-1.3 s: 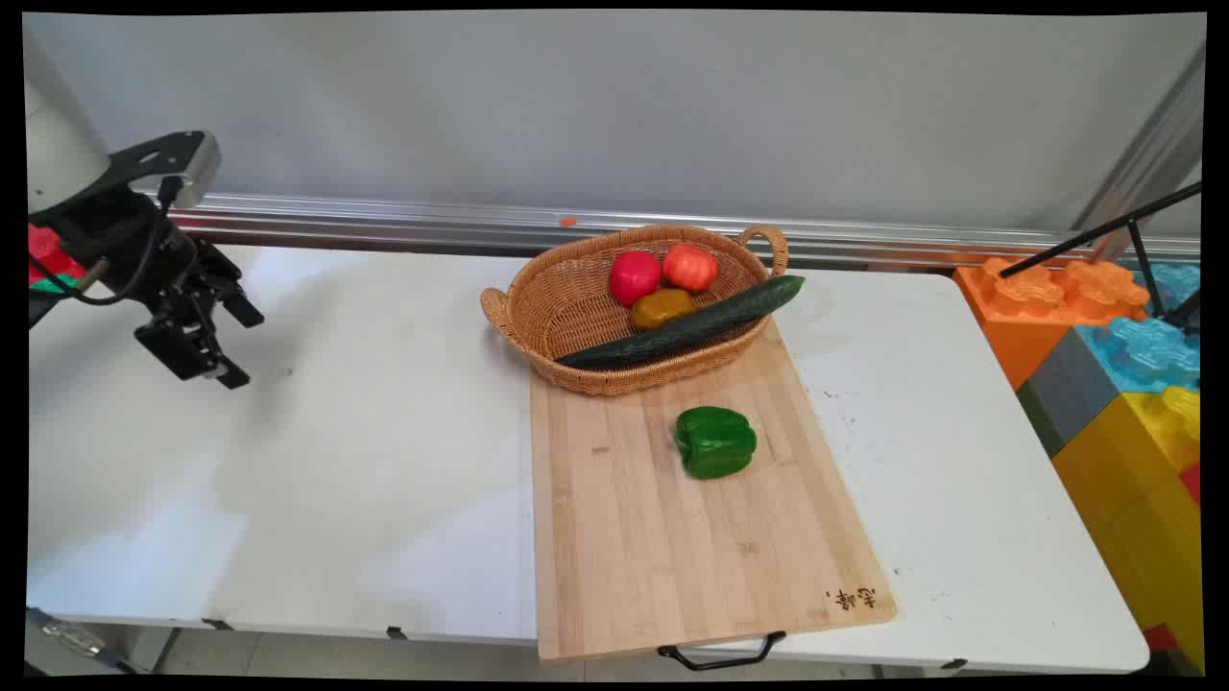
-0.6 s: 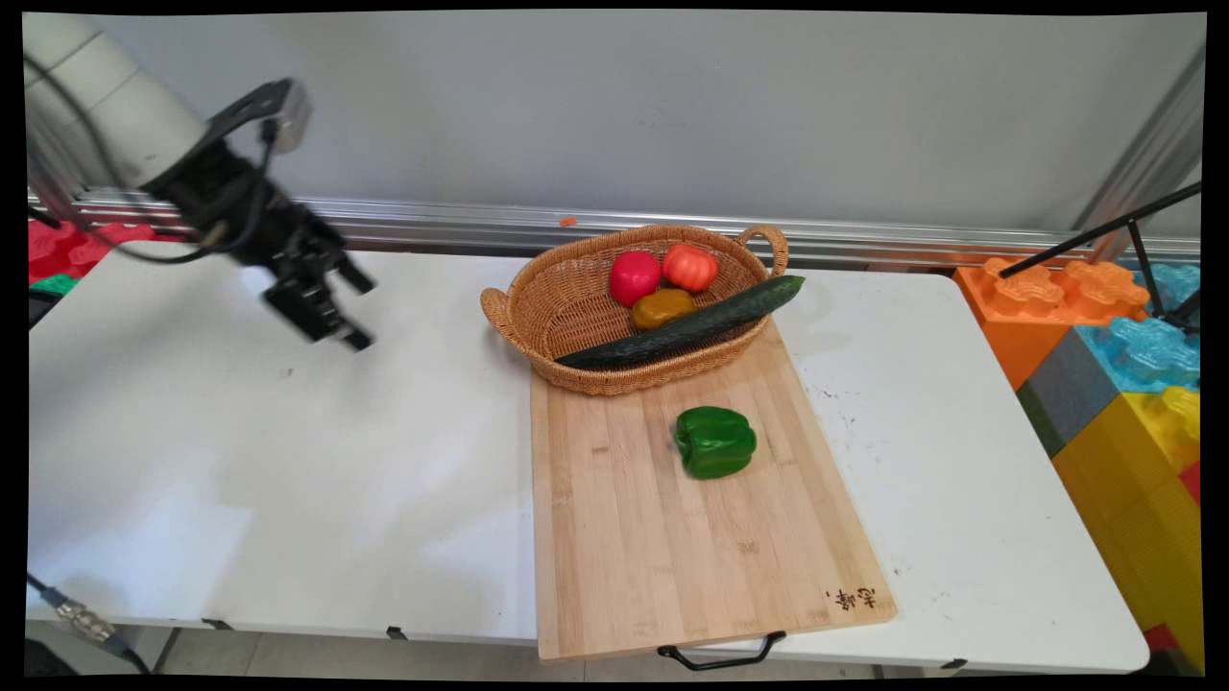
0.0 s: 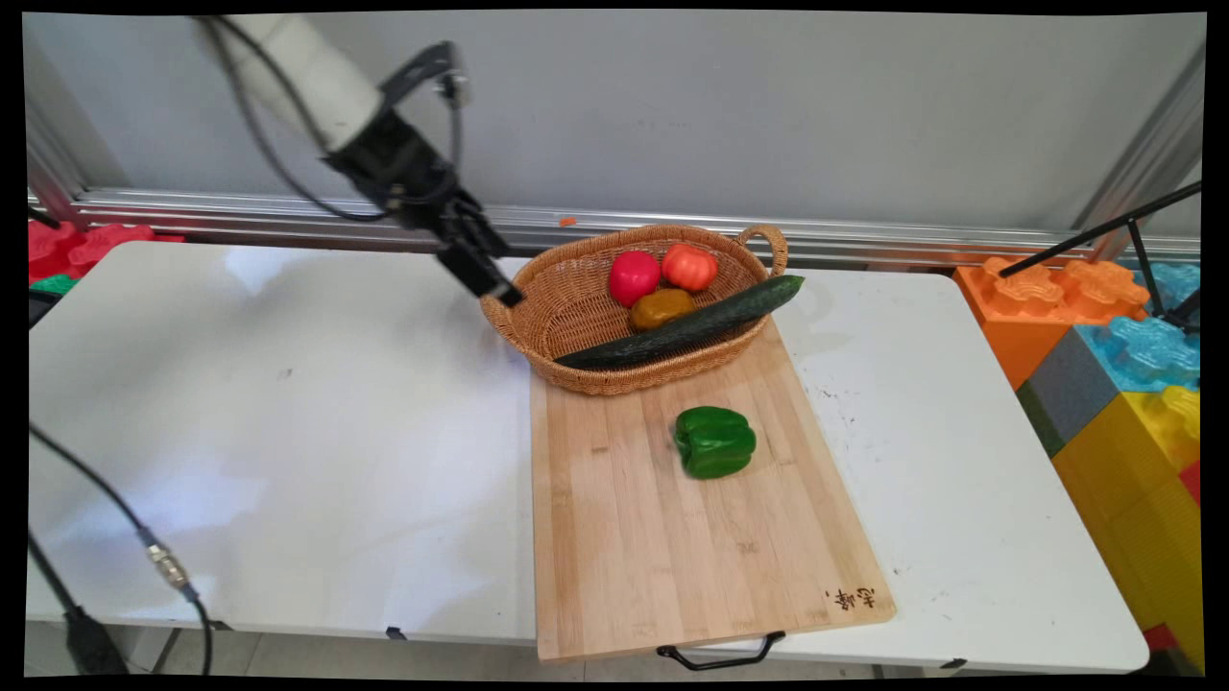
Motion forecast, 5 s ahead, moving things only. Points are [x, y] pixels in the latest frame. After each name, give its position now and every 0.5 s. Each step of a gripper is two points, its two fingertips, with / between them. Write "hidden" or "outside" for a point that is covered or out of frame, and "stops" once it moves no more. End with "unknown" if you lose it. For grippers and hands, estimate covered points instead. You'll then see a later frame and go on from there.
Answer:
long green cucumber: [688, 330] [688, 330] [688, 330] [688, 330] [698, 311] [714, 282] [729, 276] [742, 334] [754, 392] [746, 451] [731, 490]
black robot gripper: [515, 301]/[503, 251] [586, 311]/[573, 267] [624, 340]/[613, 303] [630, 357]/[620, 319] [644, 347]/[633, 311] [661, 323]/[649, 291] [674, 321]/[661, 291] [672, 381]/[662, 347] [671, 440]/[664, 402] [663, 497]/[659, 457] [659, 530]/[655, 488]

